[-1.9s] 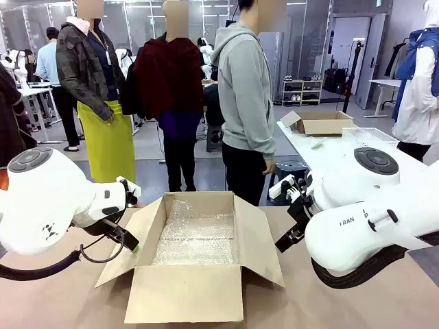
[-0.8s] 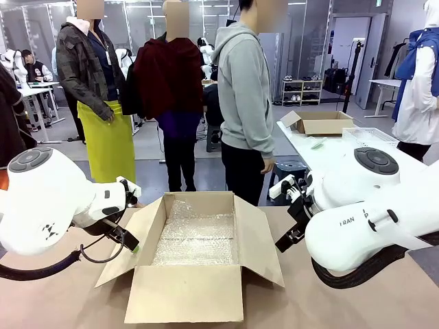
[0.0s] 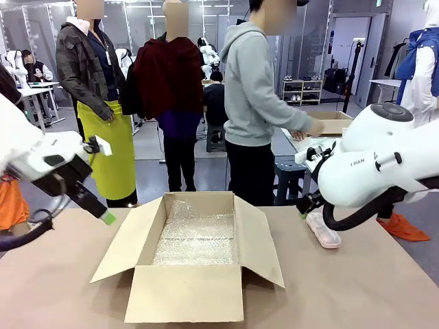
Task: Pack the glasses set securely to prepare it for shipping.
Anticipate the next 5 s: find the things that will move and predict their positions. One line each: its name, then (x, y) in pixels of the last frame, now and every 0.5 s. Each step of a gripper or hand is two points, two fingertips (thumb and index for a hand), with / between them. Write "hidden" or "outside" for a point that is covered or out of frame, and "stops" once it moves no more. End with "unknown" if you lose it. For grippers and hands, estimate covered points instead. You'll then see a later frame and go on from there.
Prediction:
pink glasses case: (324, 230) (324, 230) (324, 230) (324, 230) (324, 230) (324, 230) (323, 217) (316, 192) (272, 179) (224, 189) (200, 208)
green glasses case: (317, 144) (317, 144) (317, 136) (312, 121) (302, 113) (297, 108) (299, 107) (303, 107) hidden hidden hidden
hand on the left: (322, 127)/(319, 136) outside outside (320, 111)/(320, 121) (306, 108)/(308, 118) (298, 106)/(300, 114) (298, 105)/(303, 112) (303, 104)/(307, 111) outside outside outside
hand on the right: (304, 133)/(300, 141) (309, 136)/(303, 143) (313, 130)/(309, 136) outside (296, 99)/(299, 104) (293, 98)/(297, 102) (293, 101)/(297, 105) outside outside outside outside
robot's left gripper: (115, 223)/(100, 209) (85, 206)/(79, 188) stops
robot's right gripper: (326, 207)/(301, 217) (340, 210)/(312, 213) (336, 208)/(310, 211) (335, 222)/(310, 225) (335, 234)/(311, 236) (328, 235)/(317, 236) (332, 228)/(315, 230) (323, 190)/(307, 194) (277, 177)/(267, 186) (225, 186)/(218, 198) (200, 206)/(195, 218)

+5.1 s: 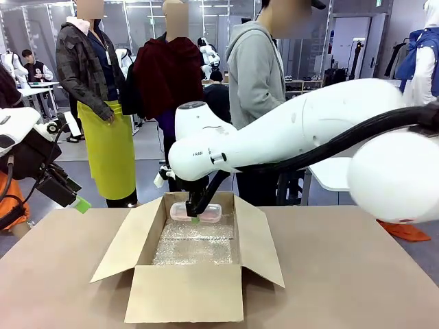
pink glasses case: (196, 212) (201, 221) (202, 227) stops
bubble wrap sheet: hidden hidden hidden hidden hidden hidden hidden (312, 145) hidden (292, 153) (299, 156)
hand on the left: outside outside outside (322, 217)/(319, 229) (324, 207)/(320, 215) outside (288, 167)/(280, 173) (313, 161)/(322, 162) outside (310, 129)/(307, 141) (314, 136)/(311, 147)
hand on the right: outside outside outside outside outside outside outside (302, 126)/(299, 133) outside (309, 120)/(308, 127) (314, 123)/(312, 130)
robot's right gripper: (200, 208)/(195, 220) (205, 218)/(200, 229) (206, 217)/(198, 232) (205, 214)/(197, 230) (205, 215)/(198, 231) (205, 215)/(198, 231) (205, 197)/(195, 212) (248, 180)/(232, 190) (299, 193)/(276, 198) (335, 211)/(309, 211) (349, 228)/(320, 226)

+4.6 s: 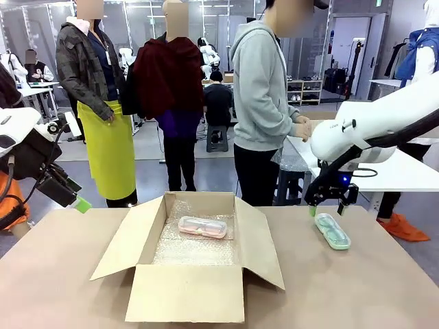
green glasses case: (333, 231) (333, 231) (332, 231) (330, 231) (328, 230) (328, 221) (322, 201) (285, 188) (241, 184) (205, 203) (195, 225)
bubble wrap sheet: (292, 153) (300, 157) (307, 160) hidden hidden hidden hidden hidden (333, 145) hidden (360, 54)
hand on the left: (310, 129)/(307, 141) (315, 138)/(312, 148) (322, 143)/(319, 153) (332, 137)/(332, 146) (340, 132)/(342, 140) outside outside outside (340, 139)/(341, 148) outside (350, 53)/(361, 56)
hand on the right: (309, 120)/(308, 127) (315, 123)/(313, 131) (320, 126)/(316, 134) outside outside outside outside outside (319, 119)/(316, 124) outside outside
robot's right gripper: (339, 214)/(312, 214) (350, 231)/(321, 228) (345, 233)/(318, 230) (340, 234)/(317, 232) (333, 236)/(323, 235) (337, 222)/(318, 221) (333, 205)/(315, 205) (297, 186)/(284, 191) (244, 179)/(237, 188) (204, 200)/(201, 210) (198, 224)/(196, 235)

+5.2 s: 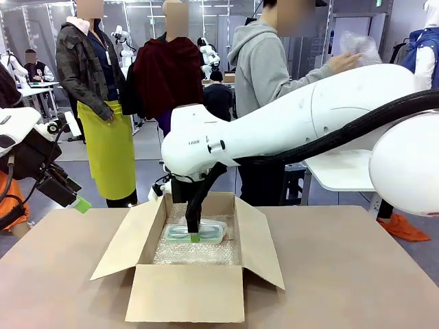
green glasses case: (194, 233) (195, 239) (196, 244) stops
bubble wrap sheet: (360, 54) hidden hidden hidden hidden hidden hidden (325, 138) hidden hidden hidden
hand on the left: (350, 53)/(361, 56) outside outside outside outside outside outside outside outside (316, 134)/(313, 140) (316, 134)/(312, 141)
robot's left gripper: (87, 209)/(80, 191) (87, 209)/(80, 191) (87, 209)/(80, 191) (87, 209)/(80, 191) (87, 209)/(80, 191) (87, 209)/(80, 191) (83, 206)/(73, 193) (86, 206)/(74, 207) (96, 204)/(87, 214) (98, 207)/(89, 220) (98, 208)/(88, 220)
robot's right gripper: (196, 230)/(194, 241) (198, 241)/(196, 254) (198, 232)/(195, 248) (198, 228)/(195, 245) (198, 229)/(195, 246) (198, 229)/(195, 246) (202, 208)/(197, 224) (239, 179)/(227, 192) (305, 182)/(286, 191) (341, 193)/(318, 204) (341, 194)/(318, 205)

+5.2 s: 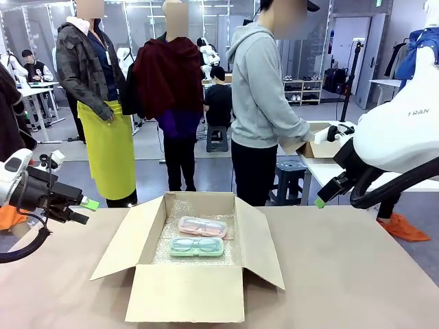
pink glasses case: (202, 227) (202, 227) (202, 227) (202, 227) (202, 227) (202, 227) (202, 227) (202, 227) (202, 227) (202, 227) (185, 228)
green glasses case: (197, 247) (197, 247) (197, 247) (197, 247) (197, 247) (197, 247) (197, 247) (197, 247) (197, 247) (197, 247) (178, 248)
open cardboard box: (192, 252) (192, 252) (192, 252) (192, 252) (192, 252) (192, 252) (192, 252) (192, 252) (191, 252) (191, 252) (170, 254)
robot's left gripper: (98, 208)/(88, 220) (90, 219)/(82, 232) (98, 233)/(93, 250) (107, 230)/(102, 247) (123, 223)/(119, 241) (127, 220)/(126, 238) (128, 223)/(128, 232) (128, 226)/(128, 227) (127, 225)/(127, 225) (127, 224)/(127, 225) (103, 223)/(104, 224)

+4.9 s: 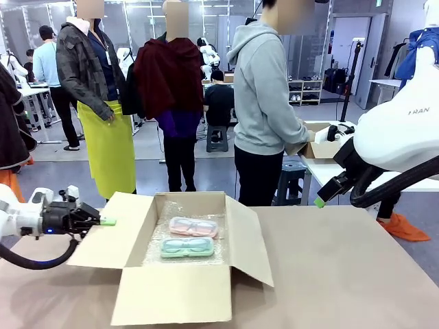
pink glasses case: (193, 228) (149, 230) (119, 230) (87, 229) stops
green glasses case: (187, 247) (139, 251) (108, 250) (72, 249) stops
open cardboard box: (180, 253) (130, 257) (100, 256) (63, 254) stops
open cardboard box: (324, 141) (324, 141) (324, 141) (324, 141) (323, 141) (313, 137) (285, 137) (242, 151) (221, 195) (204, 237) (197, 248)
bubble wrap sheet: hidden hidden hidden hidden hidden hidden hidden hidden (219, 196) (203, 226) (199, 234)
hand on the left: (315, 135)/(311, 141) (315, 135)/(311, 141) (315, 135)/(311, 141) (313, 136)/(309, 141) (308, 137)/(300, 143) (298, 131)/(290, 136) (257, 130)/(252, 138) (196, 149)/(187, 175) (174, 152)/(164, 157) (159, 168)/(148, 171) (149, 176)/(139, 177)
hand on the right: (304, 123)/(307, 127) (304, 123)/(307, 127) (304, 123)/(307, 127) (309, 125)/(314, 123) (319, 127)/(324, 125) (316, 126)/(321, 123) (299, 125)/(305, 123) (268, 136)/(276, 134) (252, 166)/(261, 165) (235, 189)/(245, 189) (236, 193)/(243, 197)
robot's left gripper: (113, 224)/(113, 225) (63, 222)/(63, 223) (25, 226)/(25, 227) outside outside outside outside outside outside outside outside

